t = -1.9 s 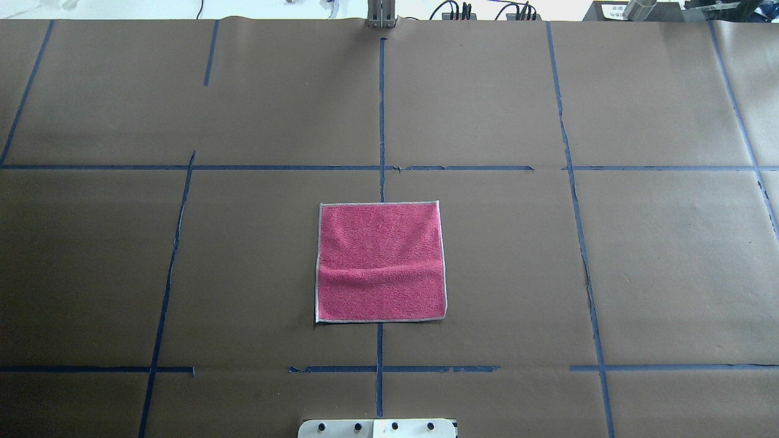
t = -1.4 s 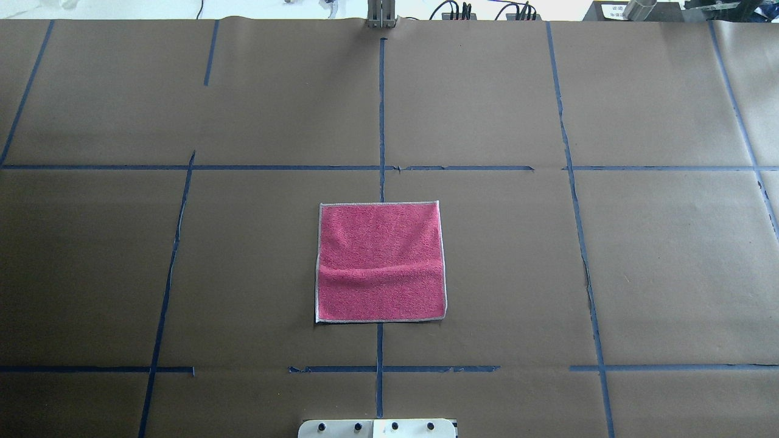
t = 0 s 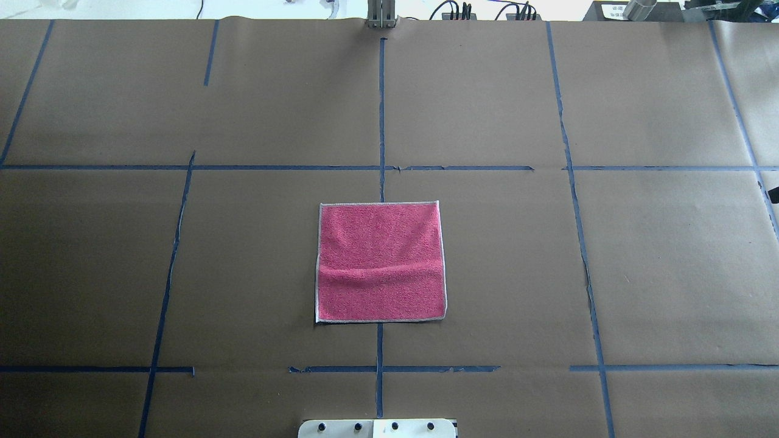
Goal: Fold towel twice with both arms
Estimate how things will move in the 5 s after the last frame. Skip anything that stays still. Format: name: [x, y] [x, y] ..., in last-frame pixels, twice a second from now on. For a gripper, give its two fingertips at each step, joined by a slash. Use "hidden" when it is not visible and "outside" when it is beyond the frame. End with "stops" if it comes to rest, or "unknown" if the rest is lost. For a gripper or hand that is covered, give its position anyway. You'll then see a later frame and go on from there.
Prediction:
robot's left gripper: outside outside [2, 209]/[50, 207] [131, 241]/[179, 229] [227, 285]/[278, 271] [249, 295]/[298, 282] [249, 296]/[299, 282] [251, 296]/[301, 282] [255, 295]/[305, 280] [259, 298]/[308, 281] [281, 314]/[326, 295]
robot's right gripper: [770, 199]/outside [685, 212]/[733, 218] [576, 240]/[624, 250] [466, 278]/[513, 293] [423, 293]/[465, 309] [421, 299]/[457, 314] [426, 304]/[457, 317] [428, 307]/[452, 317] [431, 309]/[449, 316] [438, 312]/[440, 312] [437, 309]/[438, 310]

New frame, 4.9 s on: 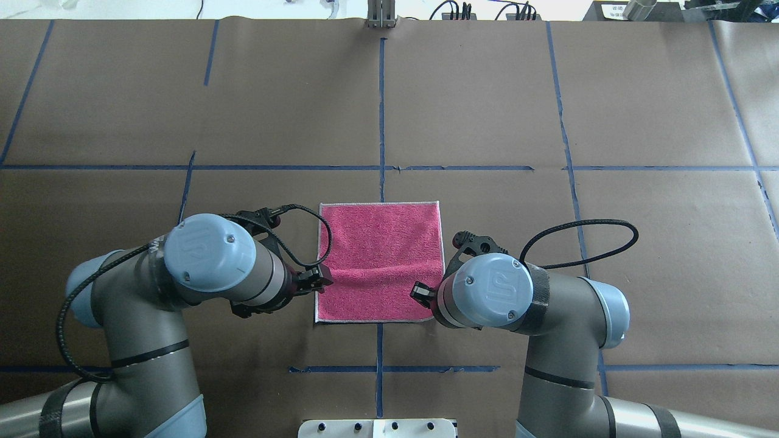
pink and gray towel: [381, 263] [381, 263] [381, 263] [381, 263] [381, 263] [381, 263] [381, 263] [387, 270] [392, 268] [392, 254] [392, 247]
robot's left gripper: [272, 308]/[319, 290] [298, 319]/[337, 302] [304, 319]/[334, 306] [308, 319]/[330, 309] [308, 321]/[329, 312] [310, 324]/[328, 317] [320, 321]/[320, 321] [327, 319]/[328, 319] [331, 312]/[331, 312] [320, 268]/[321, 267] [325, 247]/[326, 247]
robot's right gripper: [437, 310]/[438, 310] [438, 309]/[438, 309] [438, 309]/[438, 309] [438, 309]/[438, 309] [438, 309]/[438, 309] [438, 310]/[438, 310] [438, 309]/[439, 310] [450, 320]/[450, 320] [453, 319]/[453, 319] [463, 261]/[463, 261] [454, 230]/[454, 230]

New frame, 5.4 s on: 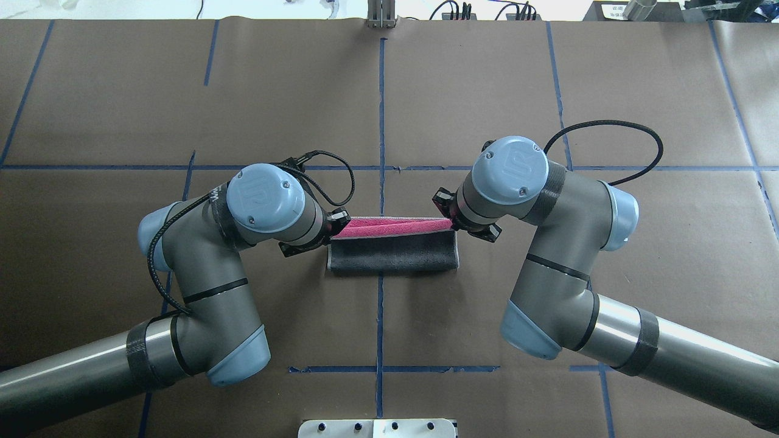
pink and gray towel: [393, 246] [393, 242] [393, 241] [393, 241] [393, 241] [393, 241] [402, 240] [413, 239] [424, 237] [435, 231] [438, 228]
robot's left gripper: [326, 241]/[326, 241] [329, 230]/[333, 227] [316, 222]/[344, 204] [317, 245]/[343, 223] [321, 272]/[346, 247] [328, 271]/[340, 259] [332, 264]/[333, 263] [367, 242]/[367, 241] [419, 237]/[419, 237] [442, 233]/[443, 232] [462, 217]/[462, 217]
robot's right gripper: [456, 226]/[456, 226] [450, 221]/[457, 226] [436, 202]/[467, 225] [466, 192]/[500, 219] [481, 184]/[521, 214] [481, 184]/[521, 214] [480, 183]/[521, 214] [503, 170]/[543, 203] [552, 157]/[594, 190] [563, 158]/[605, 190] [569, 158]/[611, 191]

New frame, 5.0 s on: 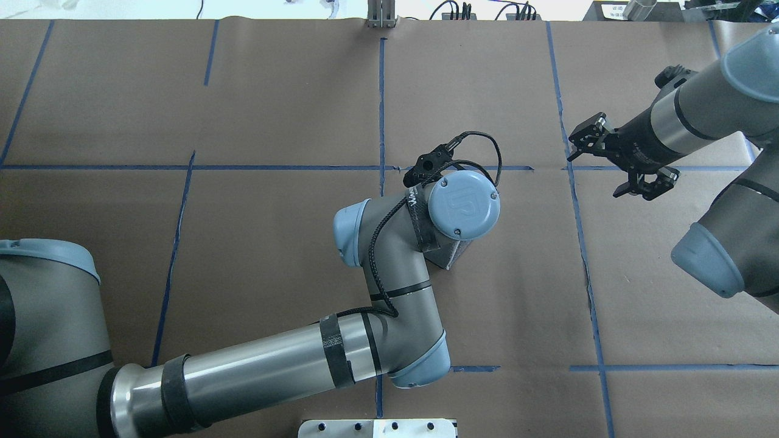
robot's left gripper: [462, 216]/[463, 216] [462, 209]/[478, 198] [448, 213]/[489, 186] [335, 202]/[382, 186] [161, 172]/[208, 177] outside outside outside outside outside outside
robot's right gripper: [570, 159]/[612, 191] [582, 163]/[624, 196] [599, 168]/[643, 199] [612, 176]/[661, 194] [670, 179]/[720, 187] [770, 199]/outside outside outside outside outside outside

